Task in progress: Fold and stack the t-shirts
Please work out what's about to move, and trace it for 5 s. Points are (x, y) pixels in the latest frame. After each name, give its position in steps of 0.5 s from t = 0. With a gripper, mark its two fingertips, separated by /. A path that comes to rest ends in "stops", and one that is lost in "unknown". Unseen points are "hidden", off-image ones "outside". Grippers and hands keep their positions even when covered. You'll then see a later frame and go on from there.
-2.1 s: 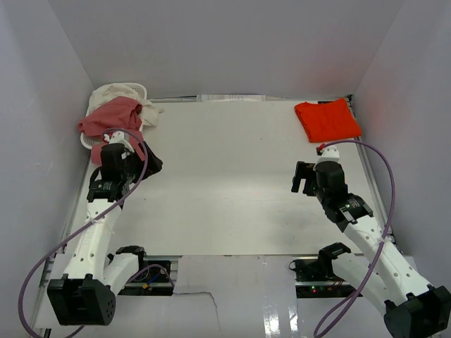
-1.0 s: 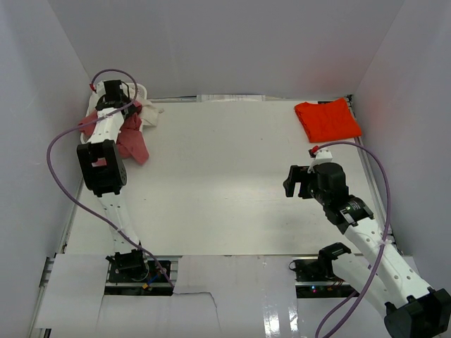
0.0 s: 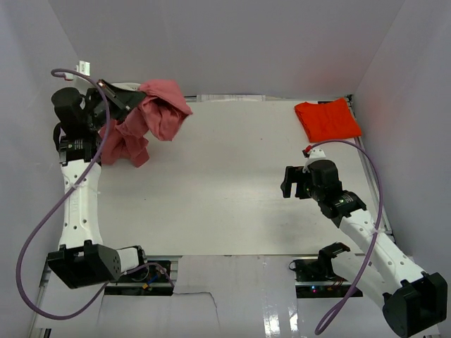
dusty pink t-shirt: (143, 121) (190, 139) (208, 166) (220, 173) (238, 177) (238, 177) (238, 177) (238, 177) (237, 178) (233, 181) (228, 192)
robot's left gripper: (145, 93)/(145, 93) (189, 99)/(189, 99) (201, 133)/(201, 133) (255, 130)/(256, 130) (227, 142)/(249, 140) (185, 150)/(209, 147) (169, 156)/(192, 150) (166, 158)/(189, 152) stops
robot's right gripper: (282, 185)/(303, 184) (276, 185)/(295, 183) (270, 183)/(288, 179) (270, 180)/(287, 175) (269, 180)/(287, 175) (266, 195)/(280, 192) (259, 195)/(271, 191) (260, 186)/(269, 184) (263, 178)/(263, 178) (218, 158)/(218, 158) (226, 195)/(226, 195)

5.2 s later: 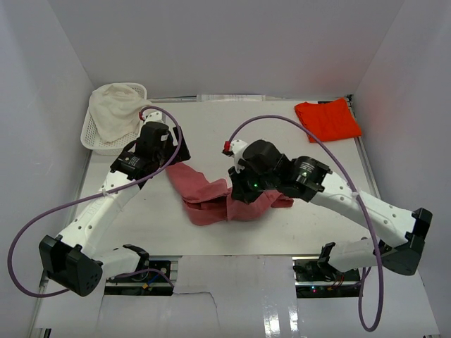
dusty pink t-shirt: (227, 196) (226, 194) (226, 194) (226, 194) (226, 194) (226, 194) (230, 190) (236, 182) (247, 173) (256, 167) (258, 164)
robot's left gripper: (164, 156)/(187, 151) (161, 159)/(184, 153) (162, 159)/(185, 153) (152, 164)/(172, 155) (146, 169)/(163, 157) (146, 169)/(163, 157) (147, 168)/(163, 157) (149, 169)/(166, 158) (179, 166)/(196, 167) (211, 164)/(226, 175) (217, 162)/(225, 171)
robot's right gripper: (232, 196)/(232, 196) (199, 186)/(213, 174) (230, 193)/(240, 185) (230, 220)/(238, 212) (223, 224)/(232, 214) (218, 220)/(225, 211) (225, 211)/(227, 208) (219, 174)/(219, 174) (288, 108)/(288, 108) (301, 97)/(301, 97) (300, 96)/(300, 96)

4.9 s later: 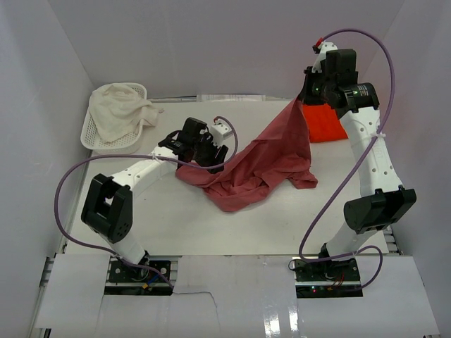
dusty pink t-shirt: (258, 164) (258, 164) (259, 162) (247, 147) (254, 152) (266, 167) (263, 172) (257, 169) (254, 168) (249, 164) (235, 166)
robot's left gripper: (215, 161)/(224, 169) (221, 165)/(228, 172) (227, 175)/(227, 175) (227, 109)/(227, 109) (212, 138)/(212, 138) (224, 178)/(224, 178) (243, 149)/(243, 149) (245, 135)/(245, 135) (218, 161)/(218, 161) (214, 123)/(214, 123) (204, 147)/(204, 147)
robot's right gripper: (301, 96)/(301, 96) (300, 96)/(300, 96) (298, 97)/(298, 97) (288, 81)/(288, 81) (320, 94)/(320, 94) (320, 112)/(320, 112) (321, 118)/(321, 118) (319, 123)/(319, 123) (317, 124)/(317, 124) (315, 127)/(315, 127) (312, 128)/(312, 128)

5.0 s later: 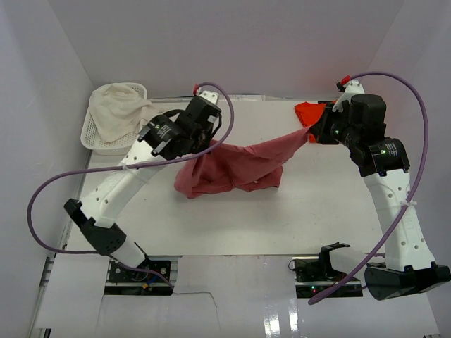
dusty pink t-shirt: (234, 165) (243, 171) (245, 164) stops
robot's left gripper: (202, 144)/(202, 144) (221, 165)/(221, 165) (232, 122)/(234, 123) (209, 139)/(230, 145) (188, 148)/(211, 158) (211, 185)/(230, 196) (209, 191)/(225, 201) (219, 189)/(235, 199) (213, 177)/(229, 185) (216, 177)/(228, 184) (211, 175)/(223, 180)
robot's right gripper: (312, 128)/(312, 128) (311, 128)/(311, 128) (310, 131)/(310, 131) (310, 134)/(310, 134) (308, 137)/(308, 137) (307, 137)/(307, 137) stops

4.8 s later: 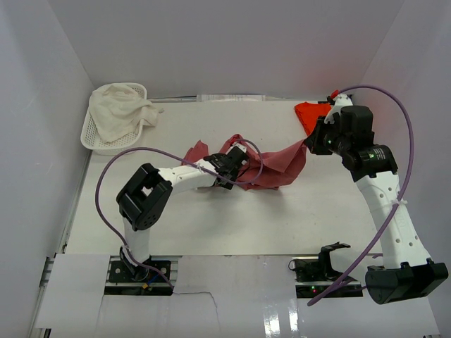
dusty pink t-shirt: (245, 164) (245, 164) (244, 163) (244, 163) (239, 157) (238, 162) (245, 196) (253, 231) (240, 216) (237, 134) (233, 115)
robot's left gripper: (215, 177)/(225, 182) (210, 175)/(219, 178) (212, 174)/(215, 174) (215, 175)/(215, 175) (192, 125)/(192, 125) (148, 131)/(148, 131) (118, 128)/(118, 128) (78, 134)/(78, 134) (130, 128)/(130, 128) (149, 81)/(149, 81) (144, 109)/(144, 109)
robot's right gripper: (306, 141)/(306, 141) (306, 141)/(306, 141) (306, 141)/(306, 141) (306, 142)/(306, 142) (303, 130)/(303, 130) (315, 87)/(315, 87) (392, 124)/(392, 124) outside (353, 103)/(353, 103) (313, 34)/(313, 34) (322, 78)/(322, 78)

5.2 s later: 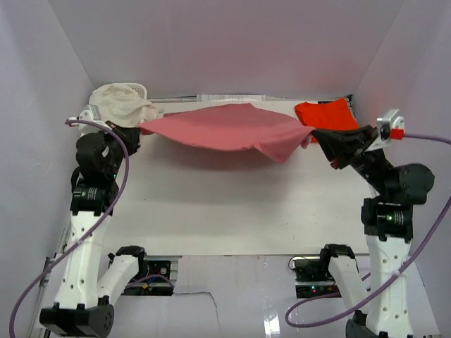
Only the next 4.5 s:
dusty pink t-shirt: (230, 129) (229, 180) (233, 213) (232, 168) (240, 95) (237, 115) (230, 153) (227, 170) (234, 149) (224, 149)
robot's left gripper: (138, 127)/(138, 127) (103, 100)/(103, 100) (85, 108)/(85, 108) (133, 84)/(133, 84) (133, 30)/(133, 30) (133, 102)/(133, 102) (158, 191)/(158, 191) (146, 200)/(146, 200) (141, 147)/(141, 147) (107, 116)/(107, 116)
robot's right gripper: (314, 126)/(314, 126) (353, 137)/(353, 137) (382, 144)/(382, 144) (329, 47)/(329, 47) (359, 1)/(359, 1) (332, 103)/(332, 103) (304, 192)/(304, 192) (298, 226)/(298, 226) (330, 157)/(330, 157) (347, 109)/(347, 109)

